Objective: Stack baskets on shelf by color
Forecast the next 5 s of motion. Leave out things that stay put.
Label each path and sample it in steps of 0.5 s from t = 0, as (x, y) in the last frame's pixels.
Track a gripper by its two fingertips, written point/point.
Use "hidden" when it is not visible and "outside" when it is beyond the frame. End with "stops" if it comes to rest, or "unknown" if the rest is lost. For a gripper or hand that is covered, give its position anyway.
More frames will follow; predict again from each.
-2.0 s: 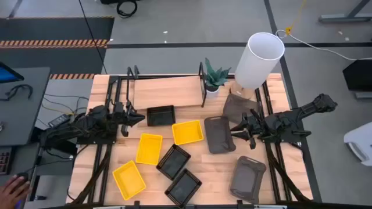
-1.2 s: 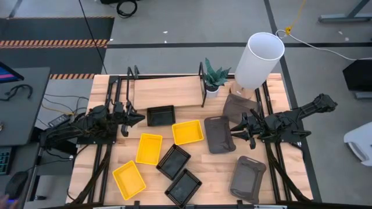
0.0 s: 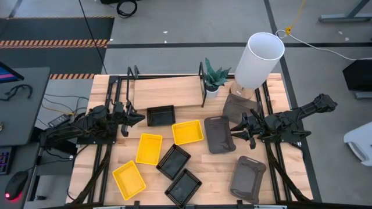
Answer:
robot's left gripper: (146, 117)/(146, 118) (146, 119)/(145, 120) (135, 136)/(135, 136) (136, 143)/(136, 143) (137, 155)/(137, 155) (132, 151)/(132, 152) (130, 155)/(130, 156) (123, 151)/(123, 152) (121, 159)/(123, 166) (121, 160)/(124, 169) (124, 164)/(126, 171)

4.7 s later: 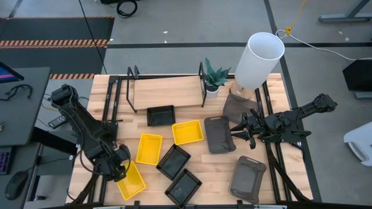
yellow plastic basket: (129, 180) (129, 180) (129, 180) (128, 180) (124, 181) (120, 179) (121, 169) (129, 158) (139, 149) (142, 149) (145, 149)
robot's left gripper: (122, 163)/(125, 171) (125, 166)/(127, 172) (126, 167)/(128, 171) (127, 169)/(127, 169) (123, 171)/(123, 171) (120, 168)/(120, 168) (121, 155)/(121, 155) (131, 144)/(131, 144) (145, 135)/(145, 135) (149, 134)/(149, 134) (150, 133)/(150, 134)

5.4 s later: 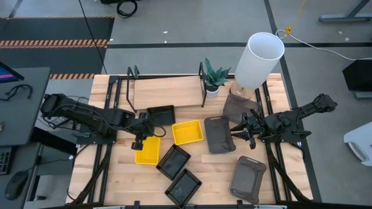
yellow plastic basket: (188, 132) (188, 132) (188, 132) (188, 132) (188, 132) (188, 132) (187, 132) (184, 129) (174, 128) (154, 134) (147, 141)
robot's left gripper: (150, 134)/(150, 136) (157, 127)/(156, 135) (154, 130)/(154, 135) (168, 131)/(168, 137) (178, 135)/(173, 141) (178, 133)/(172, 136) (176, 135)/(175, 135) (176, 135)/(176, 135) (164, 135)/(164, 135) (147, 146)/(147, 146) (139, 159)/(139, 159)

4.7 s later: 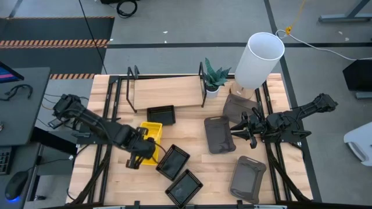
yellow plastic basket: (149, 137) (146, 143) (145, 146) (147, 146) stops
robot's left gripper: (144, 152)/(144, 152) (142, 161)/(142, 161) (143, 161)/(143, 161) (146, 156)/(145, 162) (150, 153)/(149, 162) (165, 165)/(162, 172) (167, 170)/(163, 177) (168, 174)/(165, 180) (170, 174)/(167, 180) (168, 174)/(168, 174) (170, 175)/(170, 175)

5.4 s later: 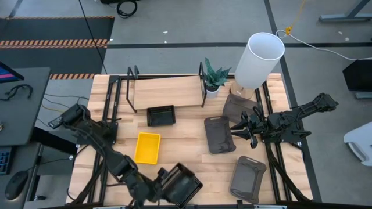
black plastic basket: (176, 182) (180, 186) (184, 187) (184, 184) (184, 184) (184, 185) (184, 185) (185, 172) (186, 159) (186, 154) (186, 154)
black plastic basket: (184, 189) (184, 189) (184, 189) (184, 188) (184, 187) (184, 186) (184, 186) (185, 173) (186, 160) (186, 154) (186, 154)
robot's left gripper: (168, 198)/(168, 198) (174, 205)/(174, 205) (177, 203)/(177, 203) (176, 200)/(176, 200) (176, 200)/(176, 201) (178, 196)/(174, 202) (177, 198)/(172, 206) (178, 184)/(176, 189) (182, 172)/(182, 175) (184, 166)/(185, 171) (177, 146)/(177, 154)

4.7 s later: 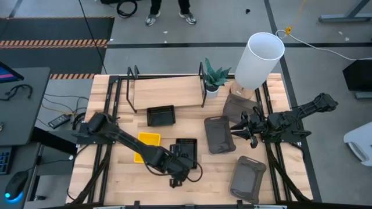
black plastic basket: (161, 116) (161, 116) (161, 116) (161, 116) (161, 116) (163, 116) (166, 117) (173, 127) (181, 144) (186, 156) (185, 154)
robot's left gripper: (184, 161)/(184, 170) (171, 137)/(172, 142) (166, 120)/(167, 126) (165, 119)/(167, 125) (165, 121)/(166, 127) (165, 125)/(165, 125) (168, 127)/(168, 127) (171, 136)/(171, 136) (175, 152)/(175, 152) (180, 162)/(180, 162) (179, 159)/(179, 159)

